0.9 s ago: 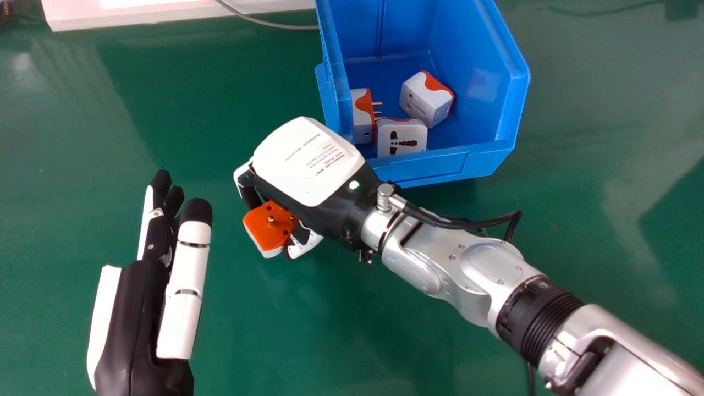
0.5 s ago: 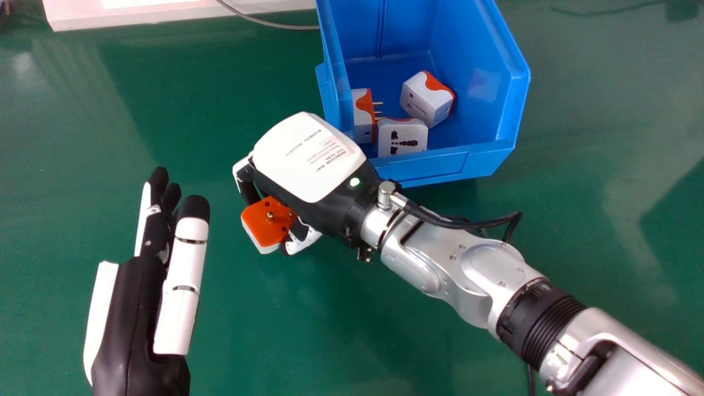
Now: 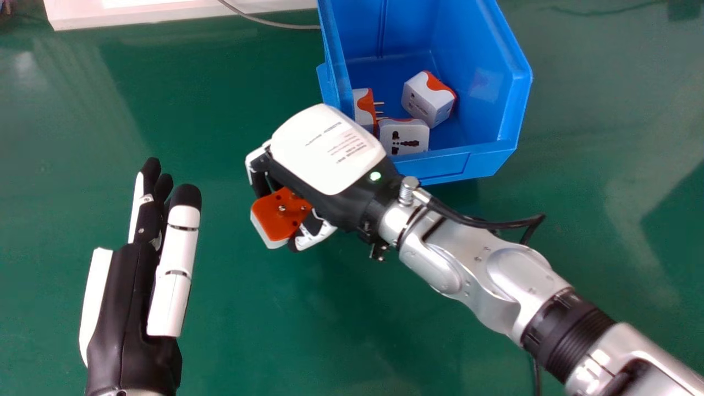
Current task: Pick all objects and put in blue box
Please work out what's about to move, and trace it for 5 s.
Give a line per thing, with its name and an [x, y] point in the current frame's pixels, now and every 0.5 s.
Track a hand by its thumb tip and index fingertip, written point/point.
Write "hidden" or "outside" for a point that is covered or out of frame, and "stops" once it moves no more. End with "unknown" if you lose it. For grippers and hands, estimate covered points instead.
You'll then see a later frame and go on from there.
orange and white plug adapter: [283, 217] [299, 213] [321, 219] [360, 192] [411, 143] [434, 80] [422, 56] [417, 64] [416, 74] [413, 96] [412, 104]
left robot hand: [188, 190]/[152, 163] [179, 176]/[146, 152] [178, 173]/[144, 149] [176, 170]/[143, 146] [174, 168]/[143, 142] [171, 170]/[139, 145] [169, 172]/[136, 145] [171, 174]/[138, 147] stops
right robot hand: [294, 245]/[263, 195] [305, 249]/[278, 189] [325, 257]/[303, 192] [360, 231]/[346, 162] [406, 181]/[401, 110] [426, 117]/[427, 49] [418, 87]/[411, 28] [416, 93]/[409, 36] [417, 103]/[412, 44] [417, 107]/[421, 26] [380, 75]/[432, 6]

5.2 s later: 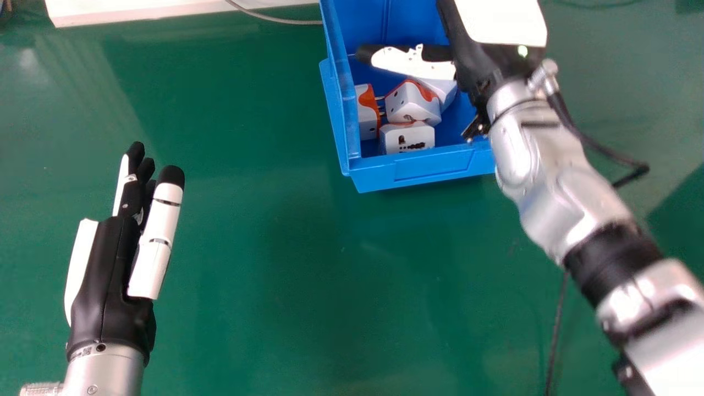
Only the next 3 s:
left robot hand: [173, 171]/[137, 146] [161, 163]/[131, 143] [166, 163]/[140, 139] [171, 164]/[149, 134] [173, 165]/[154, 132] [167, 170]/[144, 136] [160, 176]/[133, 141]
right robot hand: [362, 53]/[436, 0] [385, 145]/[474, 13] [444, 186]/[519, 74] [504, 228]/[564, 136] [551, 259]/[599, 184] [552, 252]/[594, 182] [553, 244]/[590, 180]

